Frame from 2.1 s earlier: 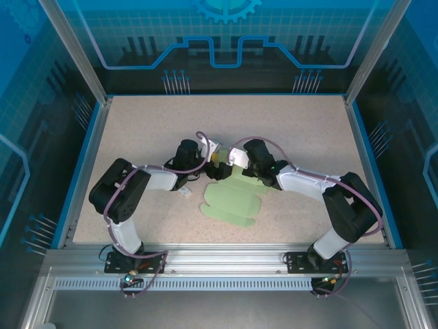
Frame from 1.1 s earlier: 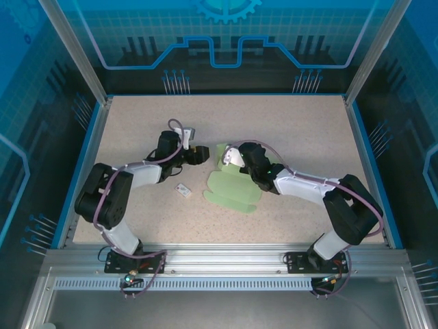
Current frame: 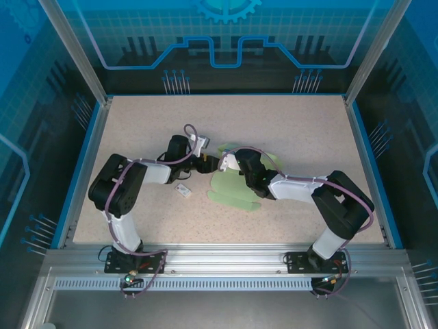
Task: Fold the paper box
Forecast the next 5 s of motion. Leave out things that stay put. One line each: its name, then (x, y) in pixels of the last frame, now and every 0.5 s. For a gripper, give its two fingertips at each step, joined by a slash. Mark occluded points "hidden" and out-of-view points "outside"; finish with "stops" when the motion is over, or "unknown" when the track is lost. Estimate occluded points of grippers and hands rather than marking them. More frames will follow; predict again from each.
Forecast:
light green paper box: (242, 176) (242, 177) (241, 178) (240, 179) (239, 181) (239, 181) (239, 181) (238, 181) (237, 183) (236, 187) (234, 191)
robot's left gripper: (212, 159)/(221, 162) (219, 160)/(226, 163) (221, 157)/(229, 161) (221, 156)/(228, 160) (221, 157)/(229, 161) (221, 157)/(228, 161) (219, 158)/(226, 162) (220, 158)/(227, 161) (219, 163)/(224, 165) stops
robot's right gripper: (246, 150)/(246, 149) (245, 152)/(246, 152) (247, 152)/(247, 152) (249, 152)/(249, 152) (246, 154)/(246, 153) (246, 154)/(246, 154) (245, 154)/(245, 154) (245, 154)/(245, 154) (242, 158)/(242, 158) stops

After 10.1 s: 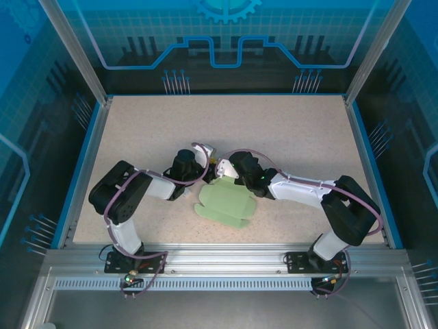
light green paper box: (231, 191) (231, 191) (229, 188) (227, 188) (226, 188) (222, 186) (222, 186) (223, 183) stops
robot's left gripper: (214, 160)/(221, 165) (218, 161)/(222, 163) (215, 157)/(220, 161) (212, 156)/(219, 160) (215, 158)/(218, 159) (209, 157)/(210, 158) (210, 158)/(211, 158) (211, 157)/(217, 160) (210, 161)/(216, 164) (214, 160)/(218, 162) (214, 157)/(221, 161)

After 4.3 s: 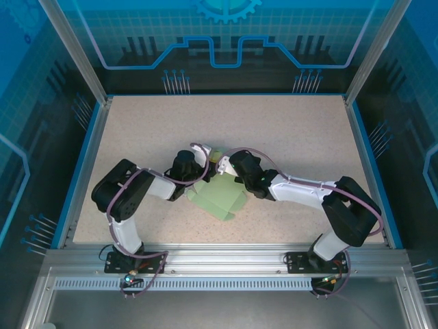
robot's right gripper: (243, 160)/(243, 160) (243, 161)/(243, 160) (243, 162)/(243, 161) (241, 163)/(241, 162) (242, 164)/(242, 164) (242, 164)/(243, 164) (243, 164)/(243, 164) (243, 164)/(243, 164) (243, 164)/(243, 164) (243, 164)/(243, 164) (237, 169)/(242, 158)

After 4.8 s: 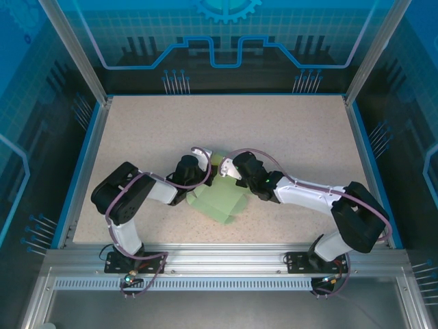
light green paper box: (227, 186) (230, 188) (233, 190) (236, 192) (236, 195) (236, 196) (235, 197) (233, 196) (231, 185) (232, 181) (233, 181)
robot's left gripper: (215, 165)/(216, 165) (219, 165)/(220, 165) (224, 166)/(225, 167) (228, 168)/(229, 168) (228, 172)/(230, 173) (228, 173)/(230, 174) (229, 172)/(231, 174) (227, 171)/(228, 172) (217, 160)/(218, 161) (216, 157)/(217, 158) (216, 157)/(217, 157)
robot's right gripper: (241, 168)/(244, 161) (233, 165)/(241, 153) (242, 143)/(252, 135) (230, 155)/(238, 151) (230, 160)/(238, 157) (230, 160)/(237, 157) (230, 160)/(238, 157) (237, 155)/(246, 152) (257, 147)/(270, 142) (256, 172)/(268, 167) (261, 170)/(272, 166)

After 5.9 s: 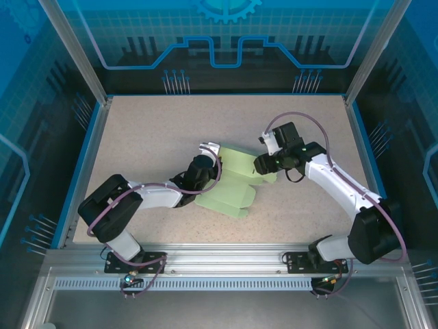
light green paper box: (233, 180) (232, 181) (229, 181) (229, 180) (229, 178) (228, 177) (228, 176) (228, 175) (228, 175) (227, 172) (225, 171)
robot's right gripper: (258, 165)/(270, 161) (253, 167)/(263, 161) (245, 165)/(253, 162) (249, 167)/(260, 164) (249, 188)/(261, 186) (246, 180)/(259, 179) (243, 173)/(254, 171) (238, 172)/(248, 171) (256, 170)/(268, 167) (276, 165)/(286, 165) (259, 164)/(267, 162)

